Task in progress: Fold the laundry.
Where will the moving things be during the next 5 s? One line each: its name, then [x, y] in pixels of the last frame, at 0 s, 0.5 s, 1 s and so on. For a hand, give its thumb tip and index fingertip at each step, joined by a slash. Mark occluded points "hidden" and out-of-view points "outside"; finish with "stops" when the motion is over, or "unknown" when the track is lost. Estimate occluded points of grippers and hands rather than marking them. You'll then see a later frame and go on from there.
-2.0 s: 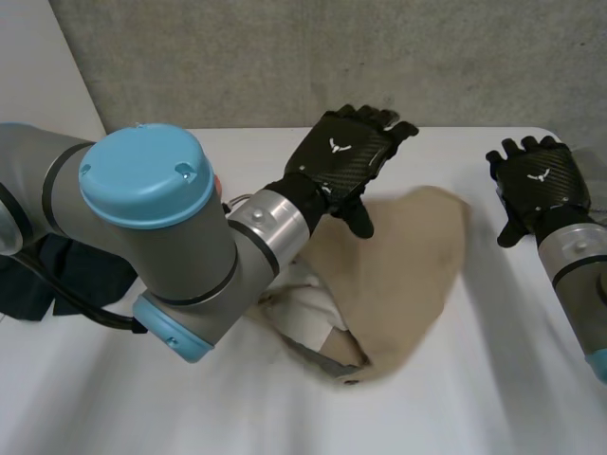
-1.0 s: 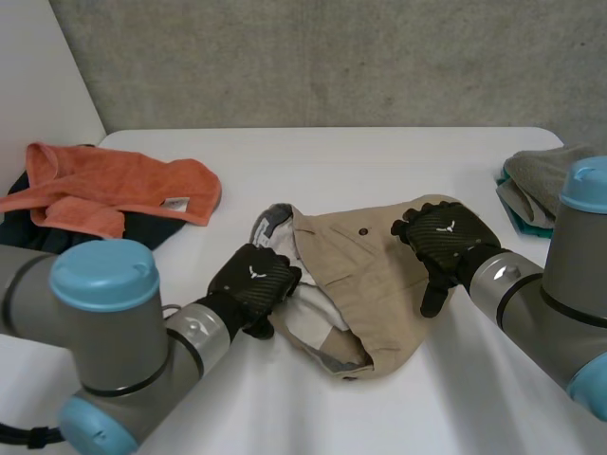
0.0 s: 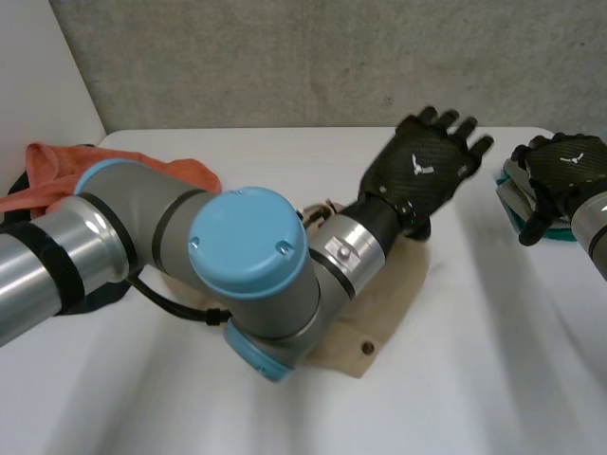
khaki shorts: [296, 282] [296, 282] [303, 282] [312, 261] [305, 186] [323, 167] [342, 248] [342, 248] [336, 247] [321, 243] [305, 239]
left robot hand: [422, 236]/[488, 141] [276, 230]/[321, 151] [232, 234]/[263, 186] [214, 213]/[238, 183] [215, 114]/[232, 89] [221, 177]/[249, 135] [213, 309]/[250, 233] [233, 340]/[253, 281] [232, 298]/[246, 267] [212, 198]/[227, 173] [192, 97]/[207, 78]
right robot hand: [525, 240]/[517, 155] [440, 267]/[427, 193] [404, 262]/[396, 218] [426, 223]/[417, 197] [429, 120]/[414, 90] [434, 166]/[413, 129] [445, 297]/[412, 241] [457, 315]/[426, 253] [458, 285]/[433, 235] [454, 215]/[440, 174] [449, 144]/[447, 113]

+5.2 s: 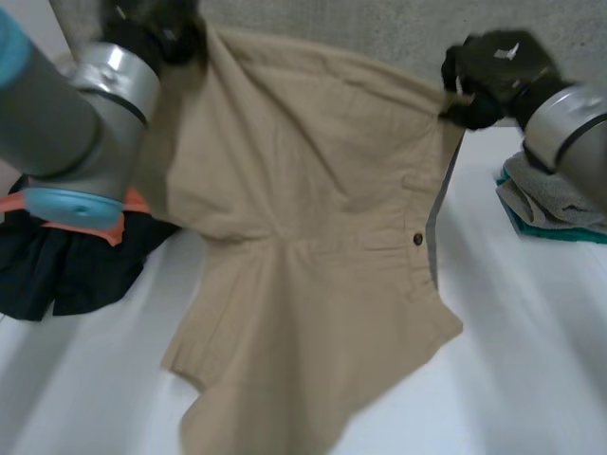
khaki shorts: [299, 237] [312, 278] [312, 278] [312, 272] [326, 296] [339, 270] [342, 245] [338, 249] [347, 260] [344, 269] [324, 268]
left robot hand: [184, 57]/[199, 40] [209, 100]/[219, 19] [221, 447]/[257, 354] [220, 396]/[241, 356] [201, 398]/[232, 355] [240, 270]/[264, 236] [258, 216]/[278, 171] [243, 263]/[267, 188] [226, 276]/[251, 185] [211, 237]/[231, 139] [239, 224]/[256, 135]
right robot hand: [448, 116]/[450, 89] [456, 135]/[446, 45] [460, 347]/[411, 279] [451, 333]/[420, 294] [472, 366]/[442, 328] [472, 288]/[449, 251] [458, 250]/[444, 217] [447, 289]/[436, 260] [454, 267]/[434, 235] [403, 236]/[365, 181] [331, 257]/[294, 181]

